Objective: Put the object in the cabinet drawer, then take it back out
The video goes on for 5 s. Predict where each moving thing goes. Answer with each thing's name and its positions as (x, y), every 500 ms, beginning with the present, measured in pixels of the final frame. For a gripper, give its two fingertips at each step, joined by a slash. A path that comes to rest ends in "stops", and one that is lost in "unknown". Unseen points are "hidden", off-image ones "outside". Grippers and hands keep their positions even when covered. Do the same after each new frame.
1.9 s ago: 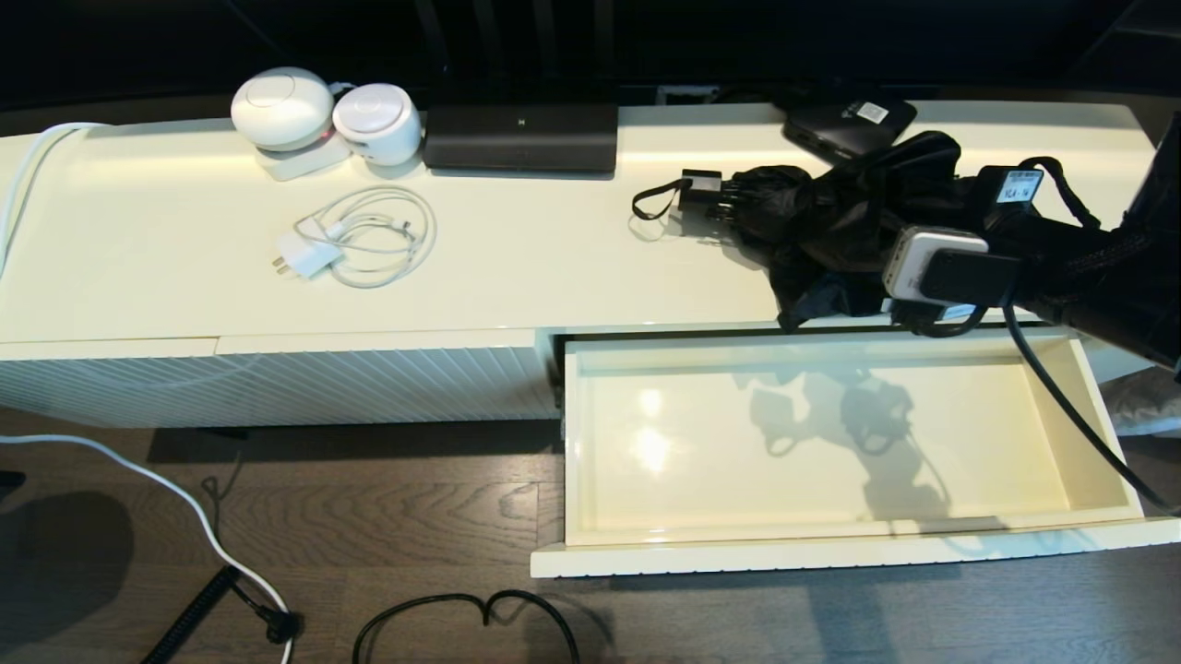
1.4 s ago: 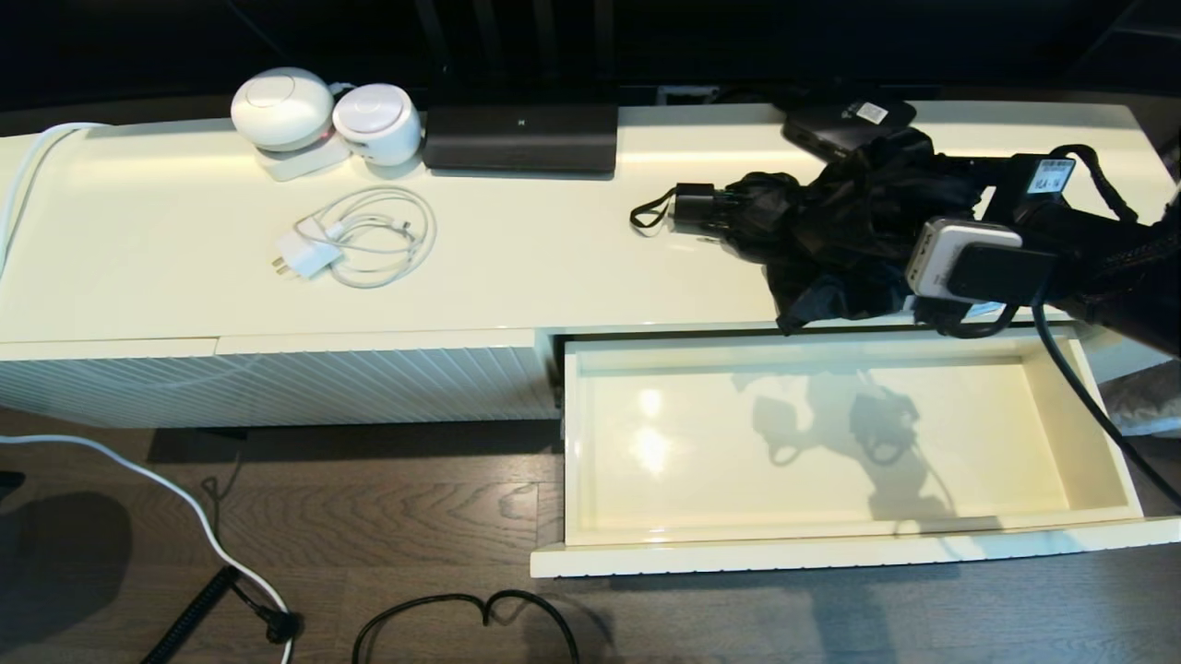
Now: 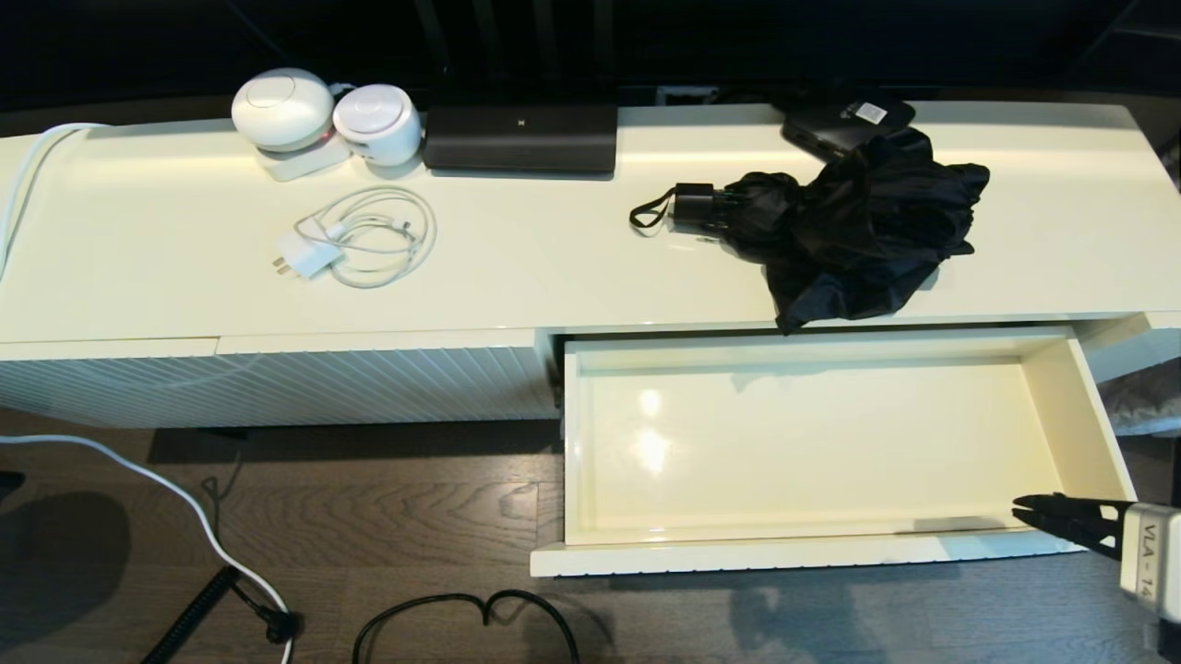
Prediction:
cream cabinet drawer: (836, 450) (836, 450) (836, 450) (836, 448) (834, 437) (831, 417) (828, 401) (826, 388) (823, 368) (819, 341) (816, 322)
robot's right gripper: (1012, 513)/(1012, 510) (924, 574)/(923, 571) (890, 600)/(889, 597) (870, 589)/(869, 586) (855, 575)/(855, 572) (842, 544)/(842, 541) (837, 516)/(837, 513) (828, 502)/(828, 499) (827, 477)/(828, 474) (828, 429)/(829, 427) (825, 404)/(826, 402)

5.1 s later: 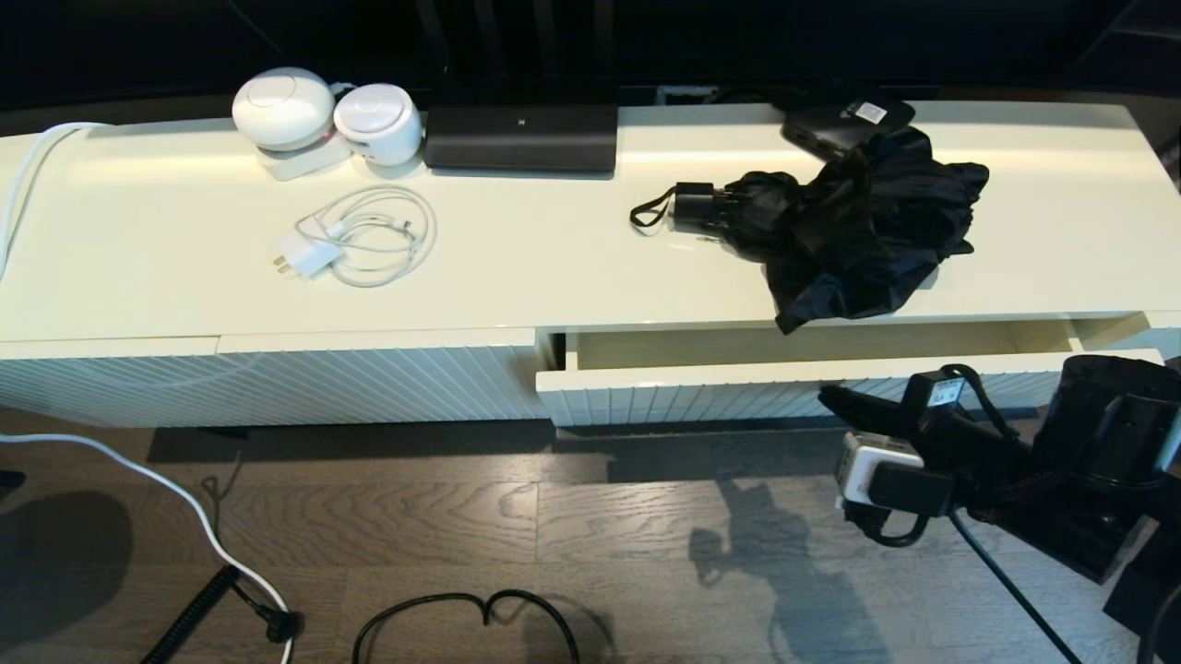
cream cabinet drawer: (816, 319) (813, 304) (810, 290) stops
robot's right gripper: (824, 399)/(824, 397) (810, 381)/(811, 379) (802, 370)/(803, 368) (803, 364)/(804, 362) (853, 379)/(854, 377) (1061, 343)/(1064, 341) outside outside outside outside outside

